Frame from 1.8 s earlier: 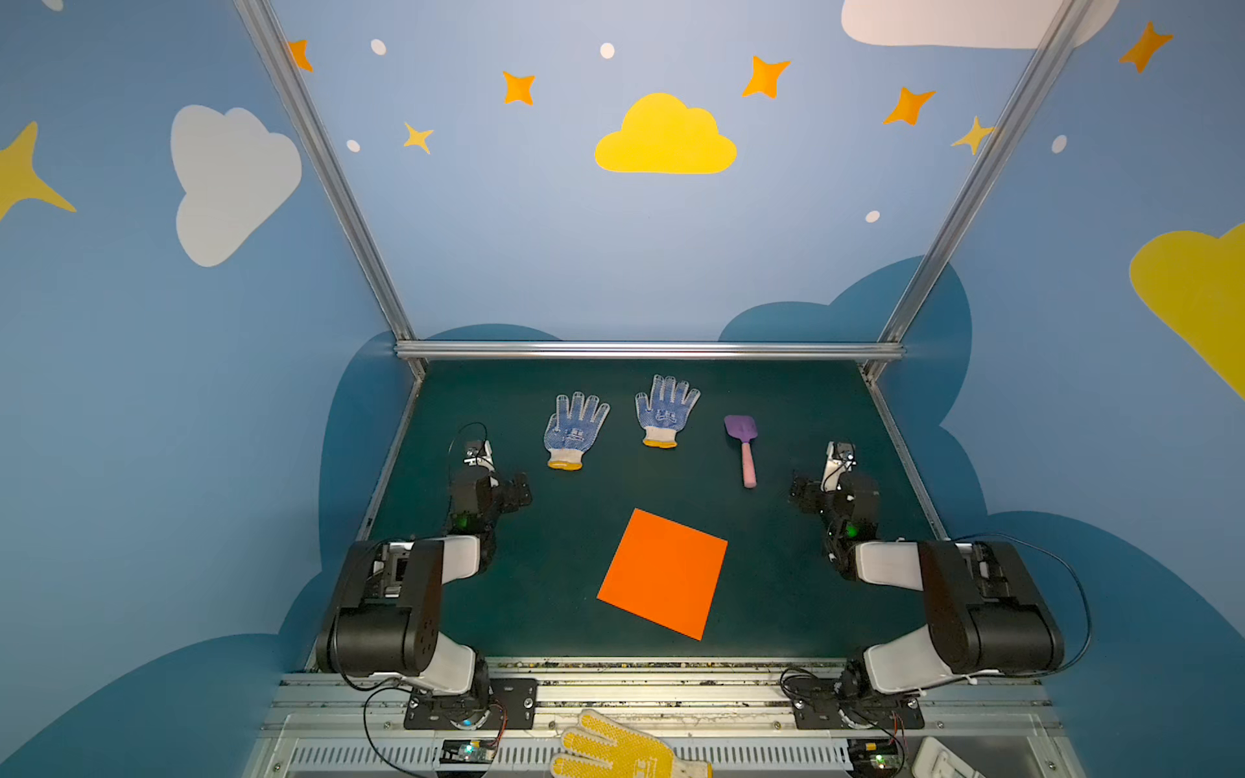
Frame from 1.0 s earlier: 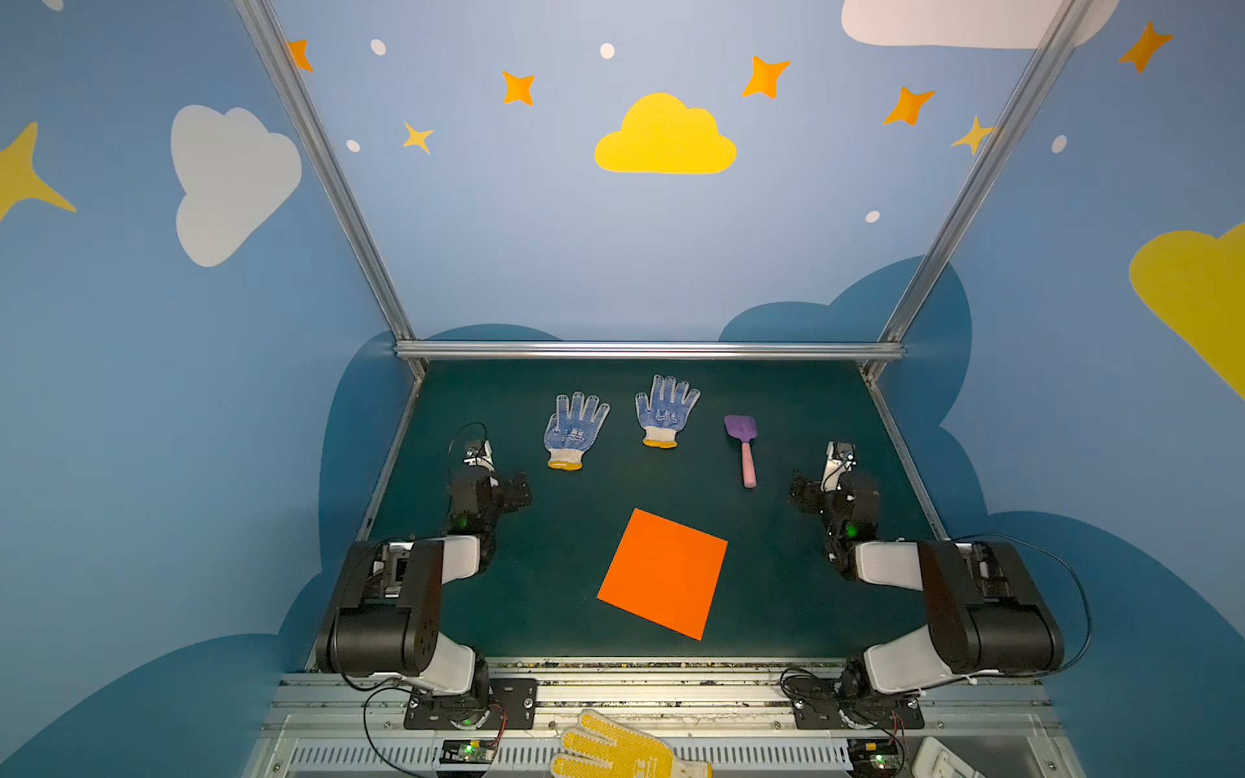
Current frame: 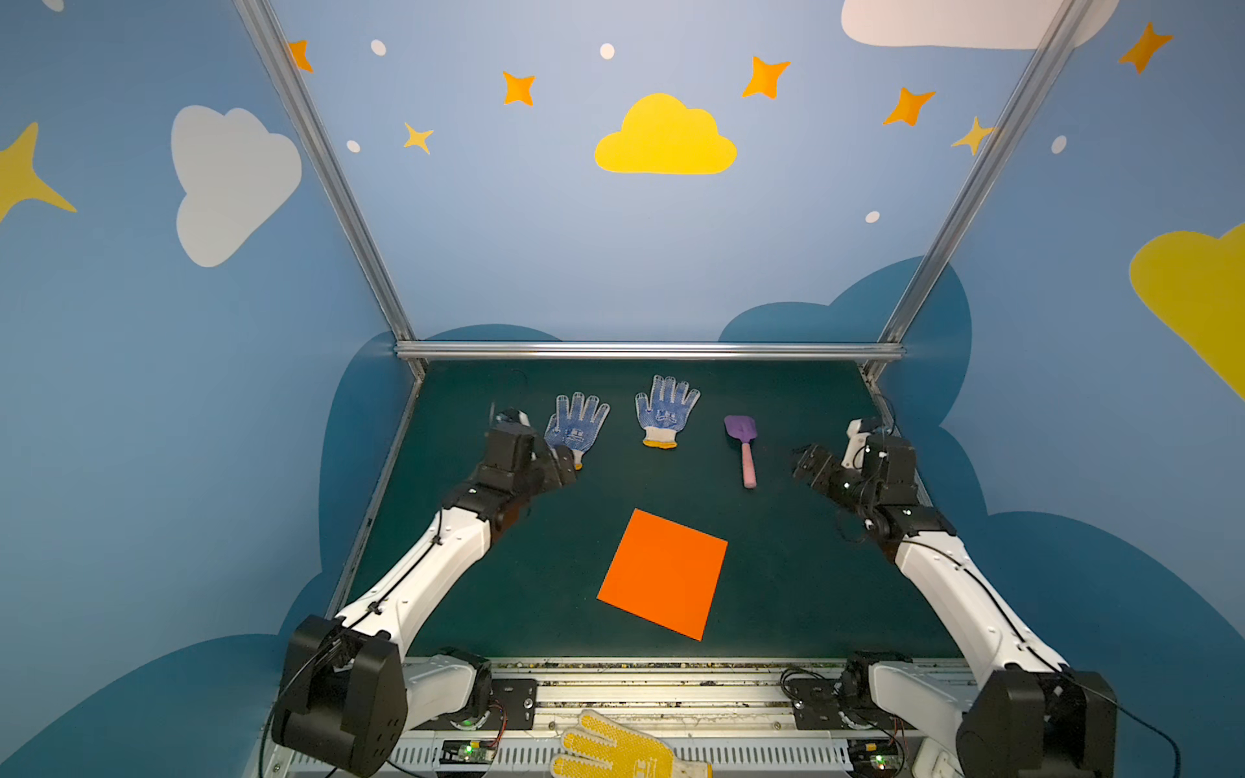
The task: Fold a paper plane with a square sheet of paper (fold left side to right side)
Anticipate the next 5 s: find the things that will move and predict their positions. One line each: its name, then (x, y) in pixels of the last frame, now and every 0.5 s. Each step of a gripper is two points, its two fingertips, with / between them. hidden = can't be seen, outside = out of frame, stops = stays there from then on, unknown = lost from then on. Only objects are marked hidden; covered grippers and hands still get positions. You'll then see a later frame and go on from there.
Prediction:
robot's left gripper: (526, 464)/(572, 456) (574, 525)/(621, 531) (580, 537)/(625, 549) (585, 534)/(629, 548) stops
robot's right gripper: (792, 451)/(828, 472) (719, 543)/(752, 557) (710, 565)/(742, 577) (707, 556)/(737, 566) (697, 539)/(722, 549) (706, 548)/(734, 559) (689, 552)/(714, 561) (679, 542)/(704, 550) (704, 541)/(730, 550) (678, 538)/(701, 546) (677, 565)/(699, 574)

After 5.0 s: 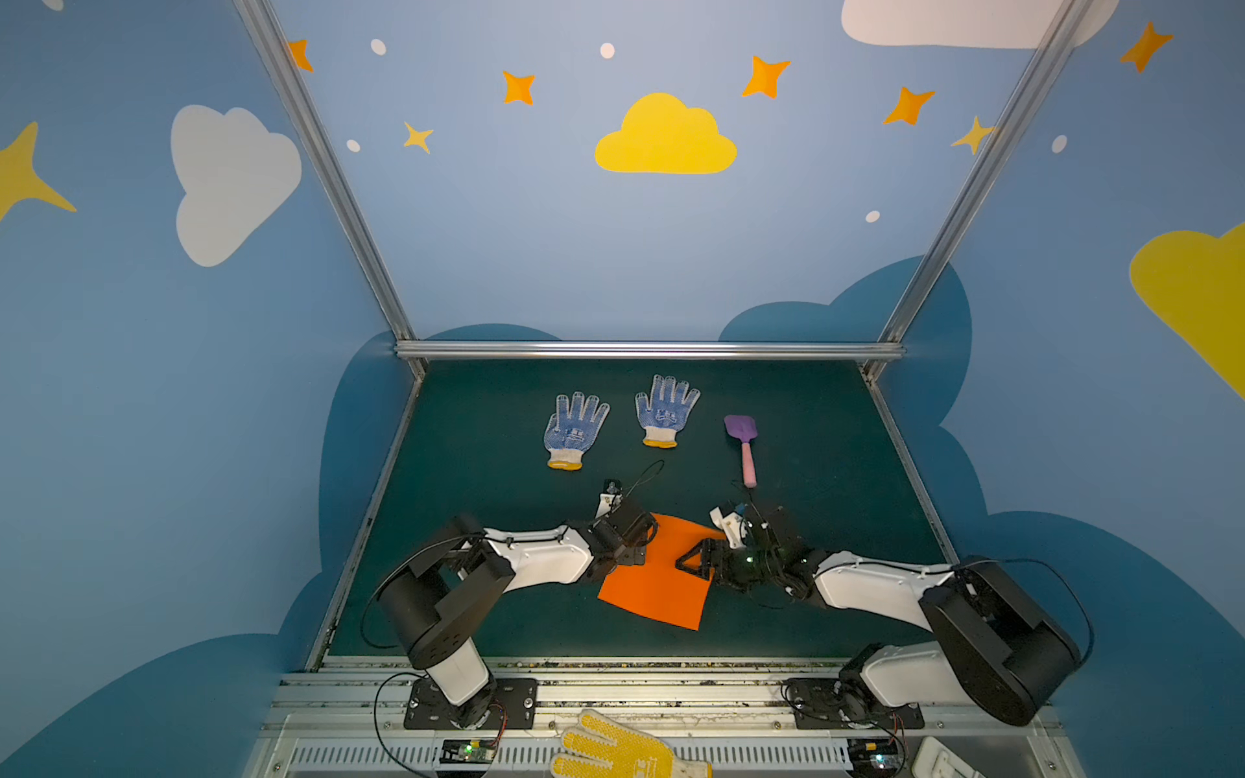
orange square paper: (663, 568) (663, 570) (667, 568) (698, 502) (696, 455) (698, 421) (727, 433) (750, 427) (752, 411) (722, 403) (708, 403)
robot's left gripper: (590, 533)/(634, 543) (590, 533)/(634, 543) (587, 535)/(632, 545) (573, 494)/(616, 491) (609, 452)/(637, 450) (637, 420)/(652, 418) (663, 416)/(664, 409) (685, 431)/(688, 424) (674, 435)/(684, 426) (672, 424)/(676, 415) (676, 423)/(679, 417)
robot's right gripper: (677, 565)/(699, 574) (690, 574)/(707, 581) (706, 566)/(706, 566) (709, 478)/(709, 478) (707, 408)/(707, 408) (708, 375)/(708, 375) (754, 386)/(754, 386) (767, 385)/(767, 385) (762, 365)/(762, 365) (728, 355)/(728, 355) (723, 350)/(723, 350)

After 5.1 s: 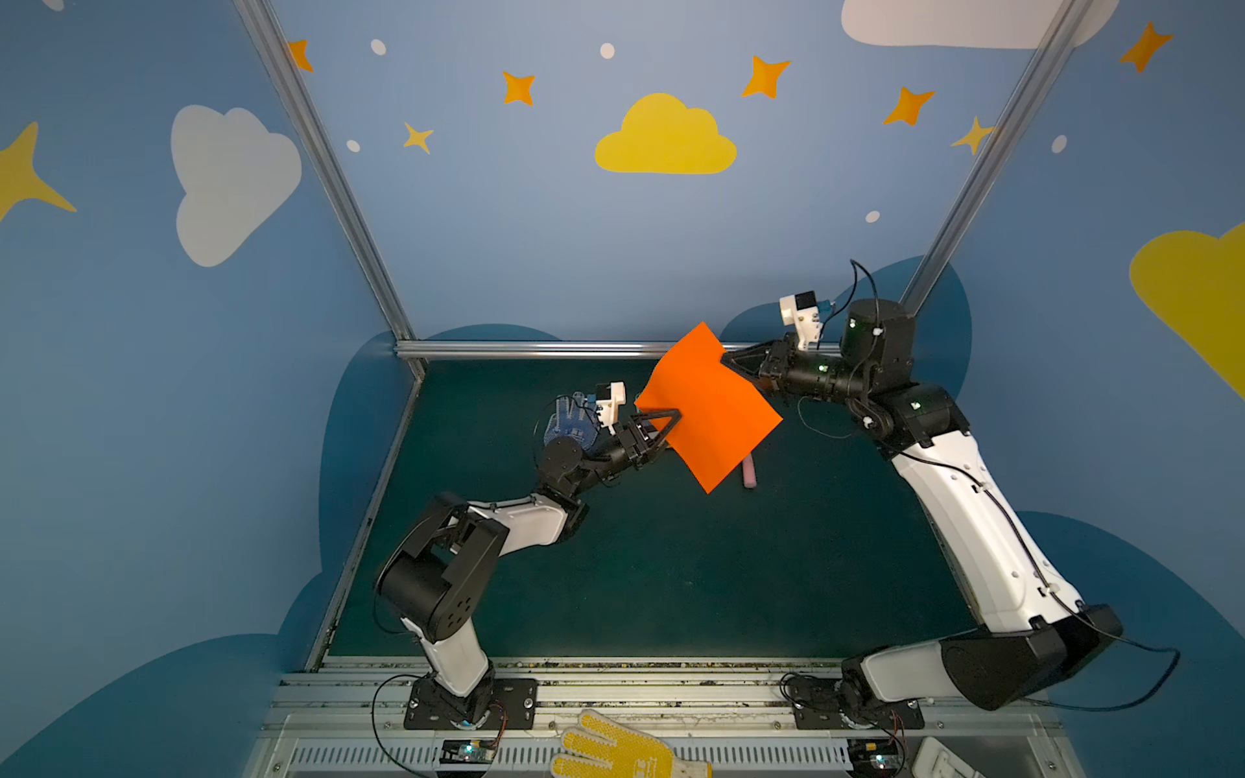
orange square paper: (708, 408) (720, 416) (700, 445) (677, 519) (659, 543) (652, 543) (648, 550) stops
robot's left gripper: (678, 424)/(680, 419) (674, 427)/(675, 426) (658, 441)/(658, 441) (636, 508)/(637, 508) (623, 518)/(623, 518) (605, 520)/(605, 520) (603, 524)/(603, 524) (626, 534)/(626, 534) (670, 532)/(670, 532) (666, 541)/(669, 541) (657, 540)/(672, 542)
robot's right gripper: (725, 356)/(725, 356) (747, 364)/(747, 364) (753, 400)/(768, 419) (753, 479)/(778, 498) (719, 522)/(747, 533) (685, 532)/(709, 538) (674, 528)/(674, 529) stops

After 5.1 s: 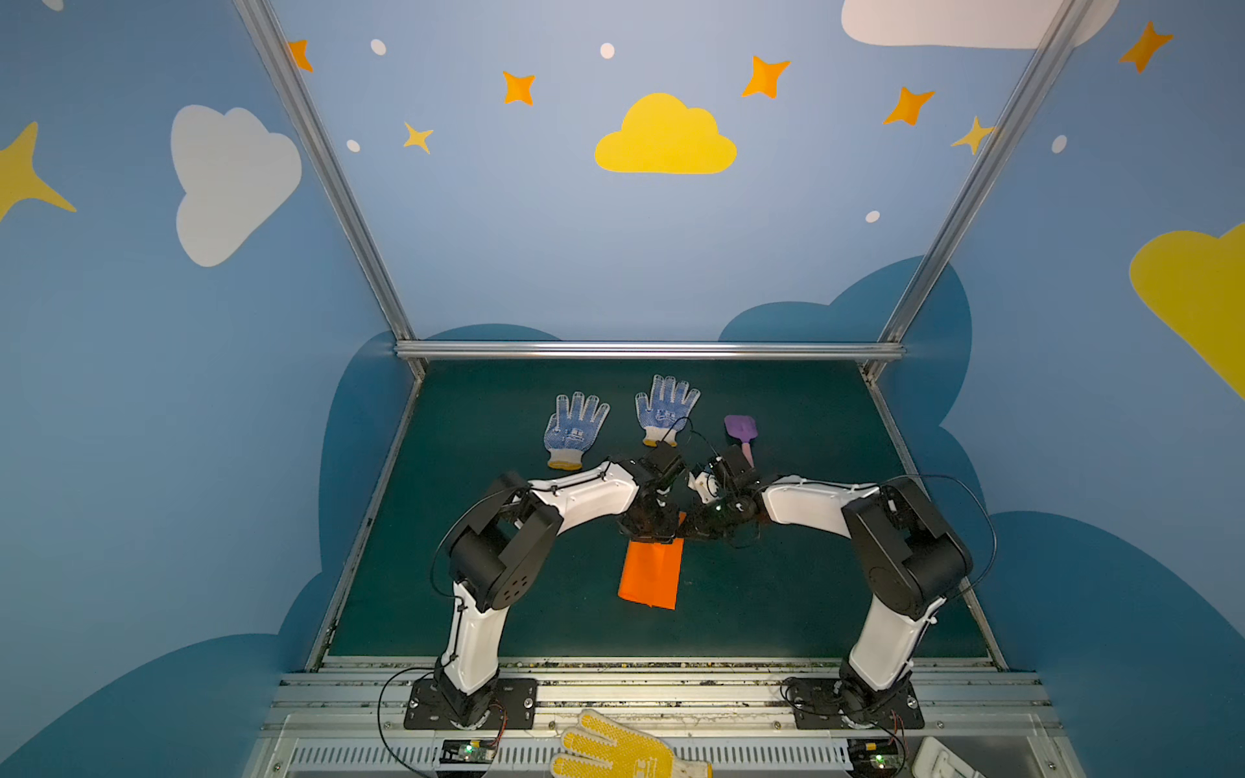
robot's left gripper: (657, 539)/(673, 542) (659, 540)/(672, 542) (660, 540)/(674, 542) (663, 533)/(682, 536) (627, 515)/(654, 513) (618, 538)/(642, 534) (636, 546)/(654, 544) stops
robot's right gripper: (678, 533)/(678, 533) (682, 504)/(682, 504) (666, 514)/(666, 514) (668, 519)/(668, 519) (668, 519)/(668, 519) (668, 519)/(668, 519) (672, 513)/(672, 513) (693, 534)/(693, 534) (685, 536)/(685, 536) (674, 528)/(674, 528) (690, 526)/(690, 526)

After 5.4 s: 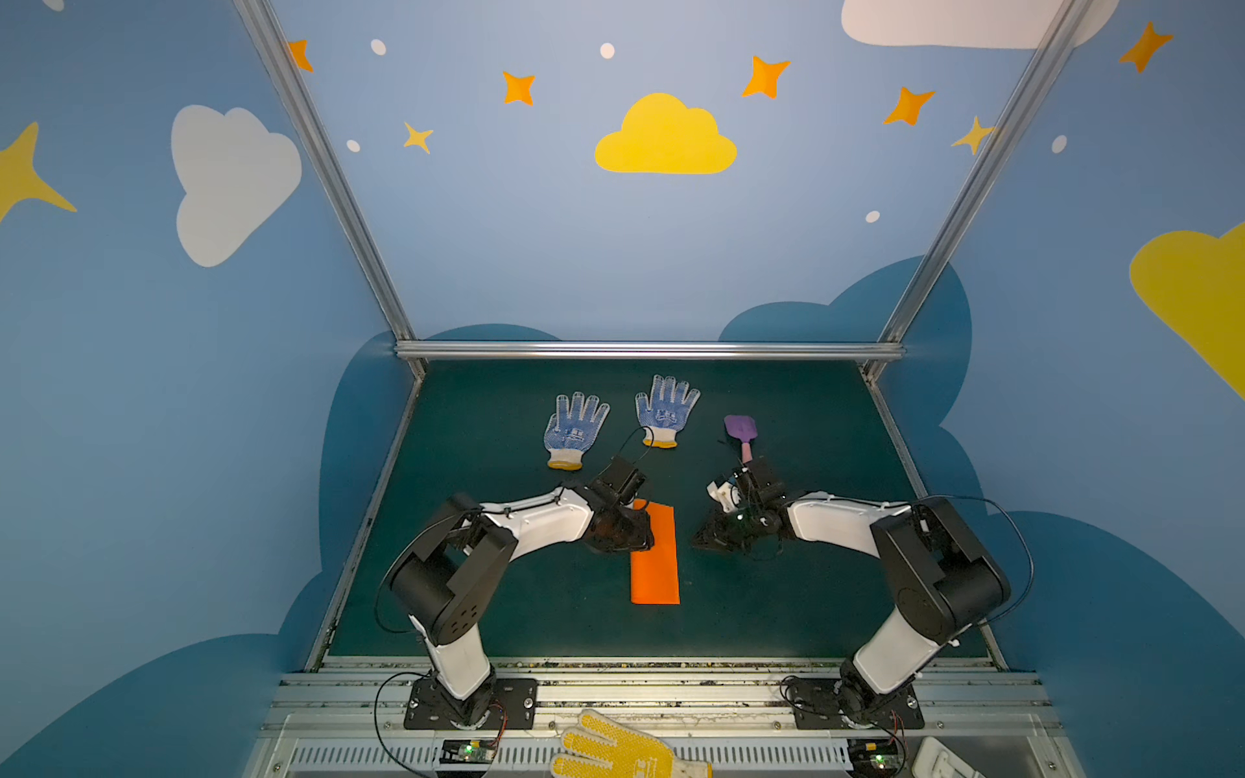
robot's right gripper: (692, 542)/(692, 542) (682, 545)/(682, 545) (669, 541)/(669, 541) (666, 545)/(666, 545) (666, 545)/(666, 545) (665, 545)/(665, 545) (674, 517)/(674, 517) (678, 527)/(678, 527) (674, 534)/(674, 534) stops

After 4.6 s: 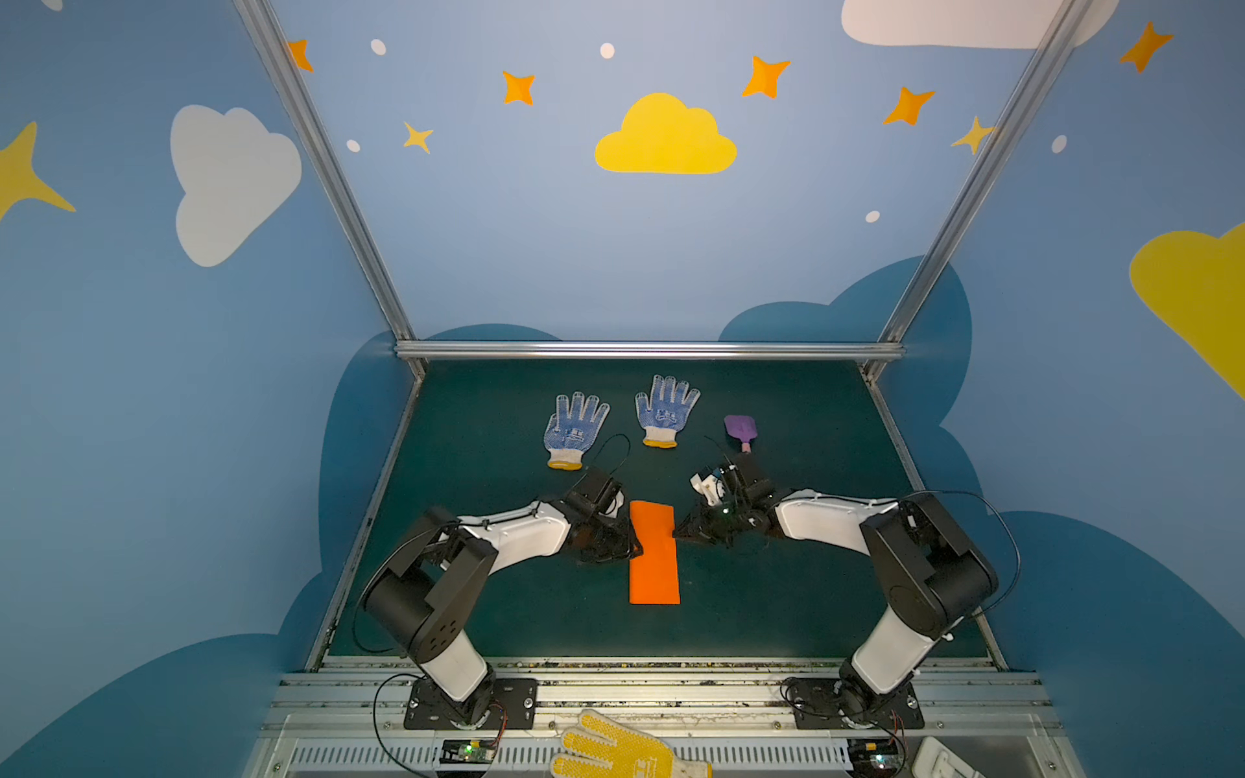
robot's left gripper: (627, 555)/(643, 554) (627, 555)/(642, 554) (625, 555)/(641, 554) (630, 532)/(641, 532) (643, 544)/(643, 544) (632, 552)/(632, 552) (637, 532)/(638, 531) (634, 534)/(634, 534) (627, 518)/(627, 518) (637, 517)/(637, 517) (616, 508)/(616, 508)

